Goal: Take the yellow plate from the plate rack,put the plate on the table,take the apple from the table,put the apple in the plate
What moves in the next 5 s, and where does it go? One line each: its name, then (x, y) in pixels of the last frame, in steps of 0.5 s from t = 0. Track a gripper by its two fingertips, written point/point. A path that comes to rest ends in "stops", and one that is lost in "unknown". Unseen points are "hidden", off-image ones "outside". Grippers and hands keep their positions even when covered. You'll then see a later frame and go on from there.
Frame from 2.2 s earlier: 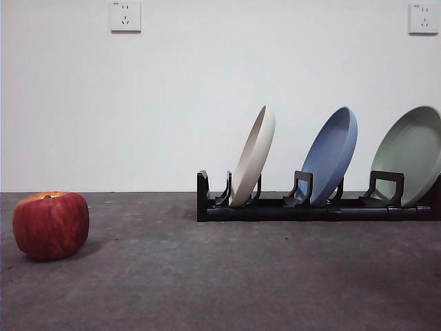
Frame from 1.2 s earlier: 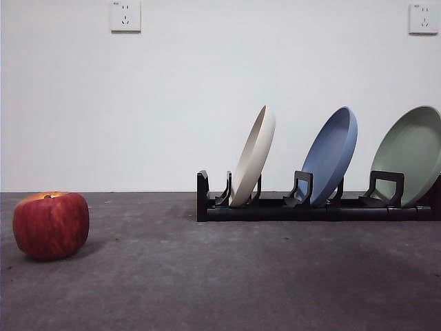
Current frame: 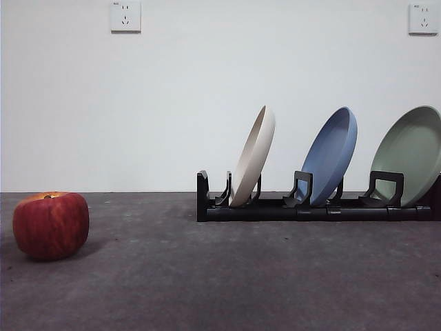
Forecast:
pale yellow plate: (253, 156) (253, 156) (253, 156) (253, 156) (253, 156) (253, 156) (253, 156) (253, 156) (251, 155) (247, 129) (217, 43)
left gripper: outside outside outside outside outside (224, 71)/(264, 45) (246, 117)/(290, 104) (248, 129)/(286, 119) (258, 134)/(276, 130) (256, 100)/(263, 99) outside

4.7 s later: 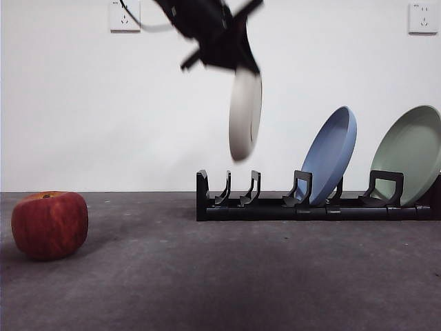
pale yellow plate: (246, 108) (200, 4) (232, 13) (224, 179) (227, 247) (234, 261) (237, 267) stops
left gripper: (252, 74)/(259, 73) outside outside (223, 189)/(223, 199) (223, 265)/(225, 279) (267, 257)/(273, 270) outside outside outside outside outside
right gripper: outside outside outside outside outside outside outside (351, 0)/(389, 7) (211, 0)/(265, 25) (87, 26)/(158, 71) (35, 128)/(113, 151)

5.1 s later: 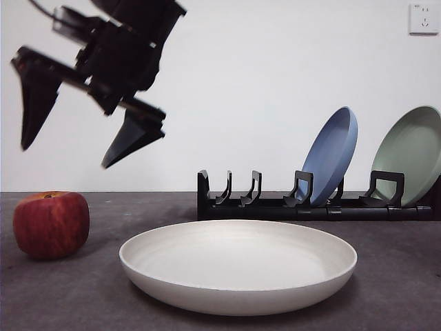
red apple: (51, 226) (51, 226) (51, 226) (58, 203) (85, 101) (201, 12) (236, 123) (250, 199) (252, 229) (247, 235) (243, 236)
right gripper: (24, 149)/(103, 167) (3, 195)/(90, 204) (3, 218)/(93, 222) (19, 204)/(93, 206) (49, 98)/(116, 107) outside (205, 137)/(273, 141) (215, 197)/(285, 195) (217, 229)/(288, 225) (211, 234)/(283, 233) (203, 232)/(280, 237)

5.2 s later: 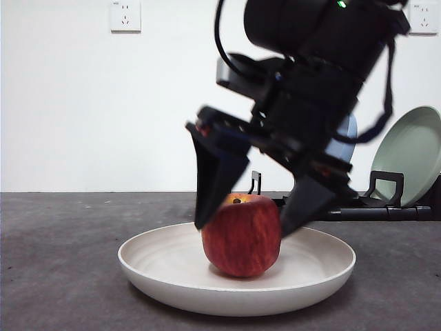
right gripper: (198, 228)/(280, 237) (218, 110)/(292, 134) (276, 0)/(347, 26) outside outside outside outside outside outside outside outside

